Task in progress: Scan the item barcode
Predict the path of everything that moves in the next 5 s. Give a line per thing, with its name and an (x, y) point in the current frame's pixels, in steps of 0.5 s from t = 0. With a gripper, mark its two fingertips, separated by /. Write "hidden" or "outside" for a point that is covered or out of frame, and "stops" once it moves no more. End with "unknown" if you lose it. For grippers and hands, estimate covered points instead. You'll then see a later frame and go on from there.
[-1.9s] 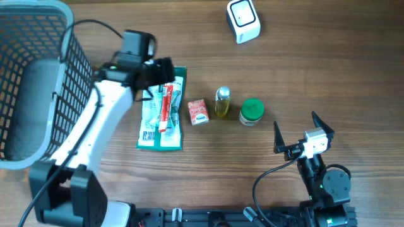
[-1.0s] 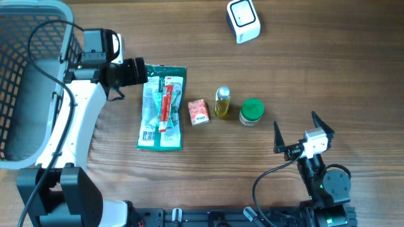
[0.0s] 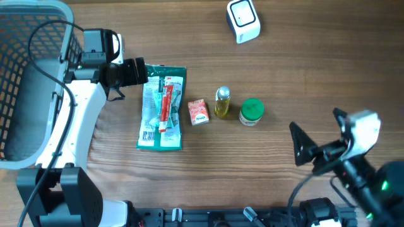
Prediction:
small jar with green lid: (251, 112) (251, 112) (251, 112) (251, 113) (251, 113) (253, 115) (256, 114) (256, 114) (256, 113) (266, 108) (269, 105)
robot's right gripper: (293, 121)/(332, 108) (267, 92)/(289, 96) (253, 89)/(280, 108) (241, 94)/(264, 115) (243, 102)/(263, 121) (247, 105)/(265, 118) (251, 99)/(280, 110) (242, 104)/(267, 119) (248, 108)/(266, 118) (257, 107)/(277, 107) (255, 107)/(285, 109)

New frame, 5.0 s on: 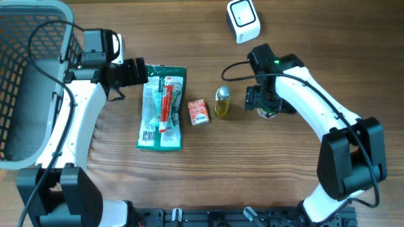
small jar with green lid: (269, 105) (266, 107) (263, 109) (261, 110) (260, 111) (259, 111) (259, 111) (259, 111) (258, 112) (258, 116) (241, 135)
robot's right gripper: (255, 107)/(285, 109) (260, 99)/(286, 108) (258, 101)/(278, 105) (252, 115)/(275, 110) (248, 109)/(275, 111) (244, 109)/(274, 110) (245, 109)/(274, 110) (245, 112)/(271, 112) (249, 112)/(267, 111) (246, 115)/(266, 116) (229, 132)/(246, 143)

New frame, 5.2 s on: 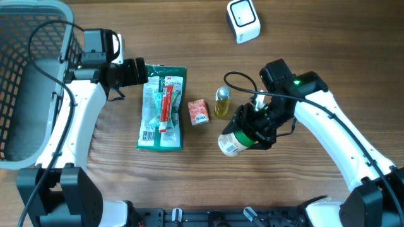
small jar with green lid: (235, 143) (232, 144) (229, 144) (252, 123) (255, 52) (247, 17) (246, 4) (247, 6) (259, 46) (274, 95) (291, 117)
robot's right gripper: (225, 134)/(242, 146) (222, 136)/(238, 150) (219, 135)/(234, 152) (239, 120)/(257, 131) (246, 52)/(269, 49) (234, 13)/(253, 6) (243, 1)/outside (237, 8)/(255, 5) (241, 2)/outside (268, 90)/(289, 93) (279, 114)/(299, 120)

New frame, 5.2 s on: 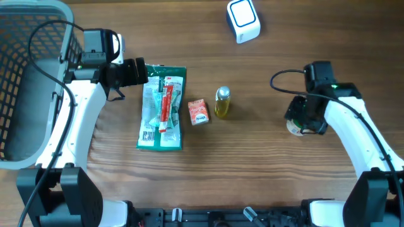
robot's right gripper: (291, 116)/(310, 125) (291, 119)/(309, 128) (292, 116)/(310, 126) (289, 110)/(317, 124) (260, 72)/(290, 81) (212, 86)/(244, 90) (215, 93)/(239, 96) (214, 96)/(236, 98) (216, 99)/(235, 100) (216, 100)/(232, 97) (216, 97)/(229, 96)

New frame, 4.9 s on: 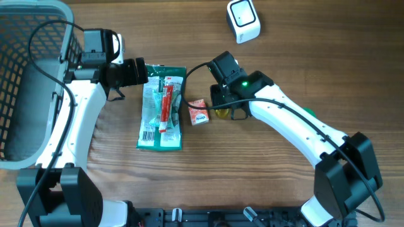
yellow bottle with silver cap: (222, 102) (223, 102) (223, 102) (223, 102) (223, 102) (223, 102) (223, 102) (226, 103) (233, 101) (227, 111) (218, 125)
robot's right gripper: (216, 97)/(230, 96) (209, 98)/(234, 92) (205, 89)/(237, 85) (212, 96)/(236, 95) (215, 95)/(234, 95) (216, 96)/(235, 96) (216, 96)/(235, 96) (220, 99)/(232, 98) (247, 90)/(257, 90) (233, 108)/(237, 105) (231, 115)/(234, 115)

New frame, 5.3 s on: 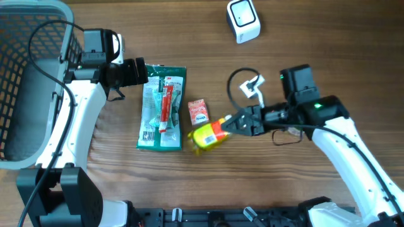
yellow bottle with silver cap: (212, 134) (206, 143) (209, 139) (215, 134) (231, 129) (242, 91) (254, 32) hidden hidden (254, 4) (253, 3)
robot's right gripper: (223, 127)/(227, 126) (216, 135)/(220, 134) (220, 131)/(224, 131) (223, 129)/(230, 128) (238, 123)/(247, 123) (243, 113)/(254, 114) (253, 25)/(266, 22) outside (236, 2)/outside (240, 9)/outside (241, 11)/(248, 2)

